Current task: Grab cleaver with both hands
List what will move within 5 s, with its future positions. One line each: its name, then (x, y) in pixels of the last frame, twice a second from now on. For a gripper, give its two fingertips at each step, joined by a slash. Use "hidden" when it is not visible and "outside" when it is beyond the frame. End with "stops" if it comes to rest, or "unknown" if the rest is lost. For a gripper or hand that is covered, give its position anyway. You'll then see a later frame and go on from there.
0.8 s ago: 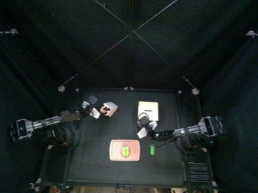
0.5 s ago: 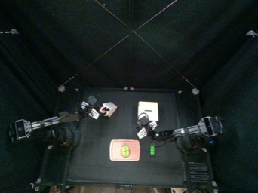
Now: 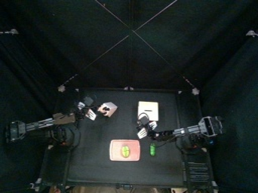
cleaver with black handle: (103, 108) (100, 108) (98, 108) (96, 108) (108, 124) (113, 138) (113, 143) (113, 145) (113, 144) (113, 143) (114, 142)
robot's left gripper: (98, 107)/(100, 109) (96, 109)/(98, 111) (92, 110)/(94, 113) (88, 109)/(90, 112) (97, 120)/(97, 123) (104, 134)/(103, 138) (103, 139)/(101, 143) (102, 140)/(101, 144) (103, 138)/(102, 142) (103, 137)/(102, 141) (104, 135)/(102, 139)
robot's right gripper: (136, 128)/(143, 123) (136, 128)/(143, 123) (135, 128)/(142, 123) (136, 128)/(142, 123) (137, 129)/(144, 124) (131, 130)/(138, 124) (130, 129)/(137, 124) (131, 136)/(139, 131) (128, 145)/(133, 138) (123, 146)/(125, 138) (121, 148)/(123, 139)

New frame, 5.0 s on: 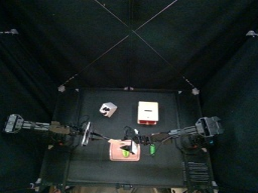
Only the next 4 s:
cleaver with black handle: (114, 142) (114, 142) (115, 141) (117, 140) (119, 142) (120, 143) stops
robot's left gripper: (104, 135)/(102, 139) (104, 135)/(103, 139) (104, 135)/(103, 139) (106, 137)/(105, 141) (108, 141)/(107, 145) (111, 142)/(110, 146) (112, 142)/(110, 148) (113, 141)/(110, 149) (114, 142)/(112, 148)
robot's right gripper: (121, 148)/(123, 139) (120, 148)/(121, 140) (120, 144)/(121, 141) (124, 142)/(124, 141) (128, 146)/(128, 145) stops

